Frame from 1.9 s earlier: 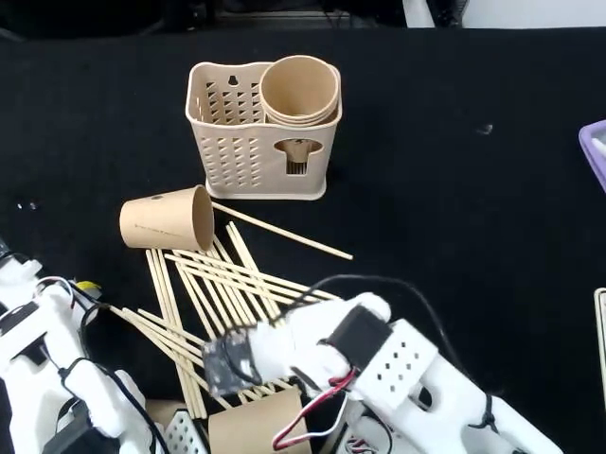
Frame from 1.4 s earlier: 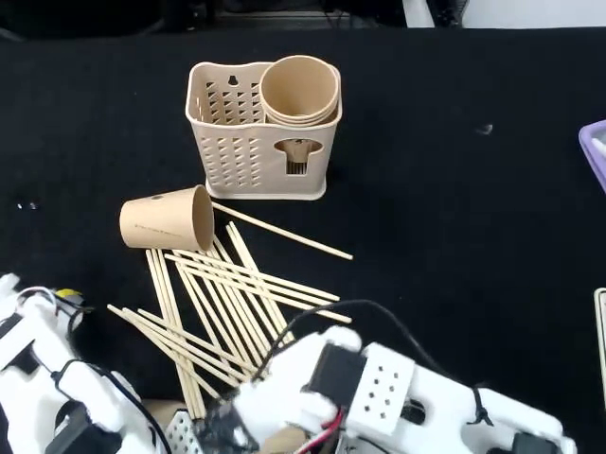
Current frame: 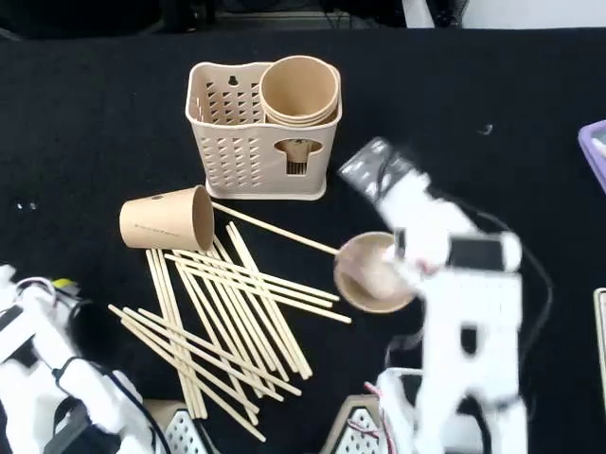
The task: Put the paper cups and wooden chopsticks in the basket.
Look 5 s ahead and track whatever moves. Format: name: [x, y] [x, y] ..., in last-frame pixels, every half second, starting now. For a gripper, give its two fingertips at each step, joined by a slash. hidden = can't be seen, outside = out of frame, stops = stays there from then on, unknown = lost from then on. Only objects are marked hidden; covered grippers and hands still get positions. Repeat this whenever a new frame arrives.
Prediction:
brown paper cup: [375, 271] [401, 264] [394, 191] [328, 104] [296, 89] [292, 94] [297, 93] stops
brown paper cup: [169, 219] [169, 219] [169, 219] [169, 219] [169, 219] [169, 219] [169, 219] [169, 219] [169, 219] [168, 217] [213, 188]
left gripper: [52, 320]/[62, 310] [62, 312]/[74, 303] [64, 312]/[76, 303] [68, 311]/[79, 302] stops
right gripper: [375, 276]/[400, 257] [413, 265]/[430, 250] [415, 193]/[432, 180] [349, 104]/[366, 88] [316, 90]/[333, 76] [309, 98]/[329, 83] [309, 104]/[335, 90] [252, 188]/[277, 170] [199, 242]/[221, 217] [188, 233]/[203, 214] [216, 210]/[228, 198]

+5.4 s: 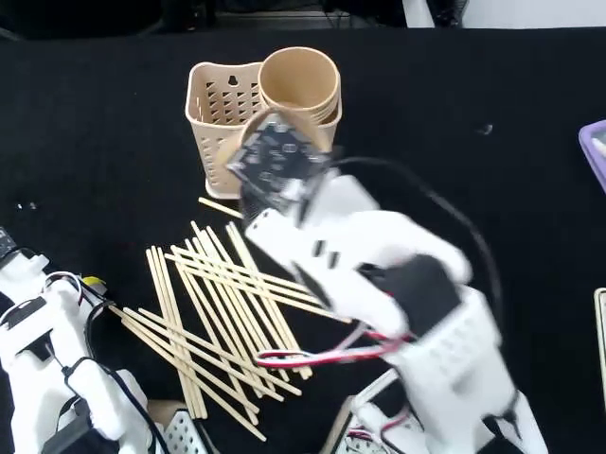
brown paper cup: [273, 151] [308, 68] [307, 50] [305, 47] [302, 64] [299, 82] [298, 89] stops
right gripper: [254, 187]/[267, 176] [292, 104]/[307, 96] [290, 86]/[306, 79] [290, 79]/[305, 72] [291, 88]/[306, 80] [291, 97]/[306, 89] [290, 103]/[313, 92] [287, 104]/[322, 91] [289, 88]/[327, 78] [279, 145]/[312, 134] [251, 274]/[271, 249]

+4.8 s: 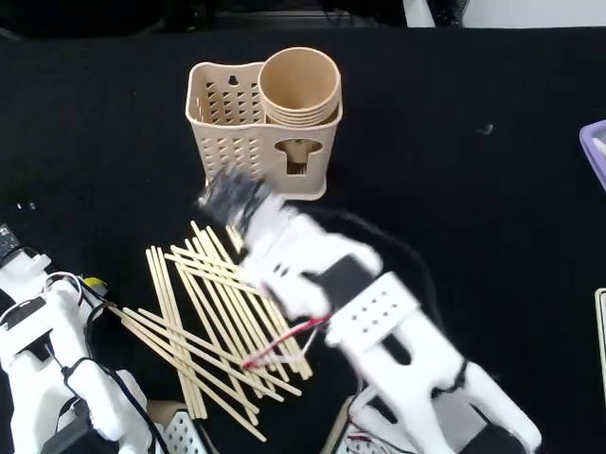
wooden chopstick: [256, 273] hidden hidden hidden hidden [257, 277] [264, 281] [267, 281] [260, 275] stops
wooden chopstick: [248, 280] hidden hidden [248, 280] [249, 280] [253, 280] [261, 285] [263, 284] [259, 280] stops
wooden chopstick: [264, 293] [264, 293] [264, 292] [264, 289] [262, 287] [256, 279] [265, 286] [270, 280] [263, 274] [265, 273] [267, 272]
right gripper: [258, 255]/[282, 235] [242, 303]/[254, 270] [244, 303]/[253, 271] [250, 295]/[258, 267] [250, 291]/[256, 269] [250, 285]/[254, 273] [259, 293]/[266, 274] [259, 288]/[267, 270] [256, 282]/[261, 269] stops

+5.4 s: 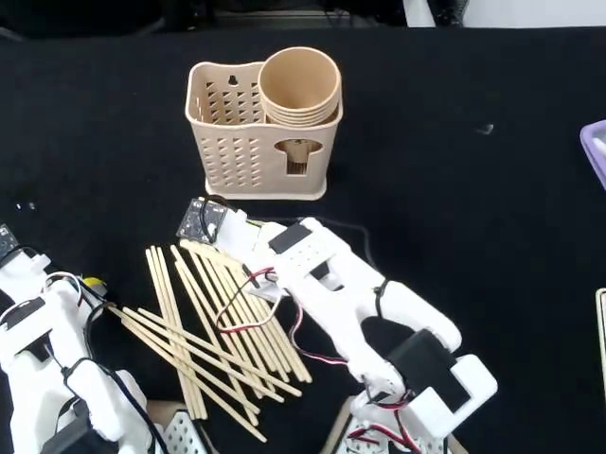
wooden chopstick: [265, 272] [265, 272] [262, 271] [262, 271] [280, 271] [292, 269] [291, 271] [289, 278] [258, 218] [207, 114] [195, 73]
wooden chopstick: [260, 276] [262, 275] [257, 276] [259, 274] [278, 273] [291, 272] [290, 275] [289, 280] [259, 219] [209, 115] [197, 76]
wooden chopstick: [269, 270] [269, 270] [266, 270] [267, 270] [284, 267] [296, 265] [297, 263] stops
right gripper: [252, 278]/[259, 263] [252, 278]/[259, 263] [250, 278]/[256, 263] [250, 275]/[256, 262] [267, 273]/[275, 258] [277, 270]/[286, 254] [273, 270]/[280, 257] [267, 273]/[273, 264] [243, 218]/[249, 210] [206, 123]/[215, 115] [190, 72]/[199, 65]

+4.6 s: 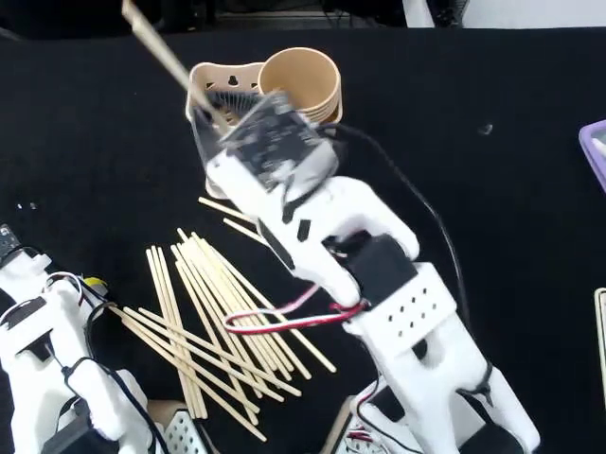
wooden chopstick: [197, 93] [194, 68] [214, 77] [219, 104] stops
wooden chopstick: [199, 95] [197, 72] [224, 78] [253, 96] stops
wooden chopstick: [220, 352] [220, 352] [220, 352] [220, 352] [220, 352] [220, 353] [236, 334] [238, 281] [214, 171] [214, 97] [216, 59]
wooden chopstick: [203, 355] [203, 355] [203, 355] [203, 355] [203, 355] [207, 354] [223, 331] [224, 275] [202, 160] [208, 88] [211, 60]
left gripper: [70, 310]/[81, 301] [70, 310]/[81, 301] [70, 310]/[81, 301] [70, 310]/[81, 301] [67, 314]/[78, 305] [47, 329]/[57, 320] [42, 333]/[52, 323] [44, 330]/[54, 321] [53, 321]/[64, 311] [60, 315]/[71, 306] [64, 312]/[76, 303]
right gripper: [199, 104]/[208, 96] [187, 64]/[196, 57] [186, 55]/[212, 37] [226, 163]/[262, 138] [222, 341]/[237, 310] [212, 367]/[220, 346] [222, 338]/[228, 325] [226, 283]/[232, 274] [213, 178]/[222, 170] [207, 83]/[218, 77] [206, 45]/[227, 34]

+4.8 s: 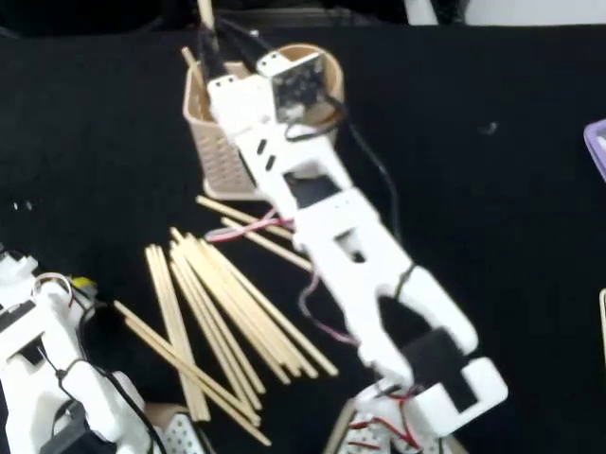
wooden chopstick: [214, 53] [219, 74] [223, 102] stops
wooden chopstick: [212, 45] [215, 79] [227, 100] stops
wooden chopstick: [199, 380] [199, 380] [199, 380] [199, 380] [196, 380] [188, 371] [191, 366] [200, 369] stops
wooden chopstick: [173, 333] [173, 333] [173, 333] [173, 333] [169, 333] [145, 319] [131, 297] stops
wooden chopstick: [178, 331] [178, 331] [178, 331] [178, 331] [174, 331] [151, 318] [138, 298] stops
wooden chopstick: [184, 332] [184, 332] [184, 332] [184, 332] [179, 332] [157, 320] [145, 302] stops
left gripper: [64, 312]/[76, 303] [65, 312]/[77, 303] [76, 311]/[89, 303] [110, 312]/[134, 309] [124, 324]/[159, 320] [122, 315]/[150, 306] [122, 306]/[147, 295] [129, 306]/[155, 300] [143, 308]/[165, 310] [159, 326]/[177, 339] [160, 329]/[177, 342]
right gripper: [204, 26]/[216, 21] [217, 73]/[244, 60] [251, 140]/[276, 128] [302, 247]/[315, 242] [305, 253]/[318, 248] stops

